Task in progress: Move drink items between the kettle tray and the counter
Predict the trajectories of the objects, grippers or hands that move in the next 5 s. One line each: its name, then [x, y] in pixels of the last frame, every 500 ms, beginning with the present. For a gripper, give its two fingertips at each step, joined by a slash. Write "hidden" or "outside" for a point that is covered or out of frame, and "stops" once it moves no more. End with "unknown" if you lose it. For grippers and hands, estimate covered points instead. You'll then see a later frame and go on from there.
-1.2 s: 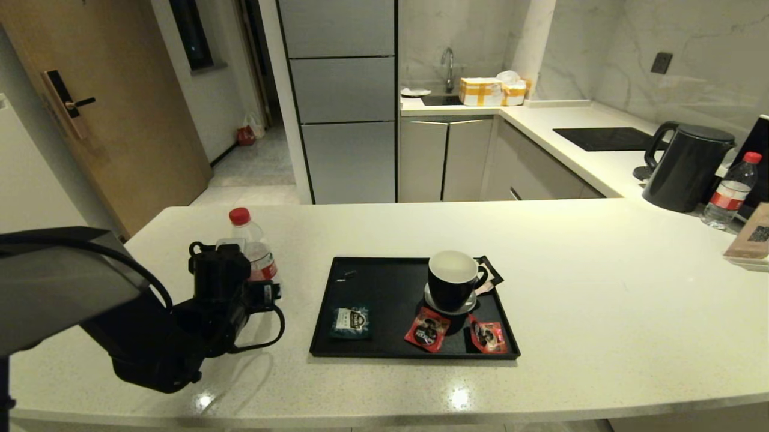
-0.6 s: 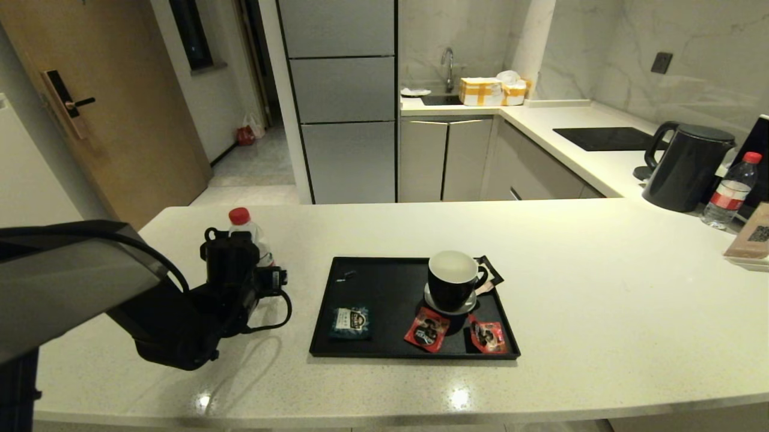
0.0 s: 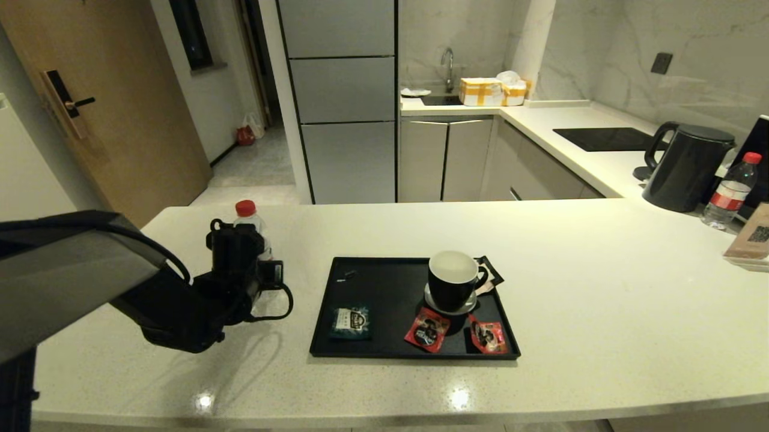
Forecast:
clear water bottle with red cap: [257, 251] [292, 225] [339, 220] [372, 233] [386, 242] stops
robot's left gripper: [247, 261]/[272, 260] [287, 231]/[312, 229] [332, 228]/[356, 227] [368, 243]/[390, 245] [371, 255]/[402, 259] [363, 251]/[404, 256] [349, 261]/[398, 267] [309, 262]/[335, 265] [106, 273]/[110, 273] outside outside

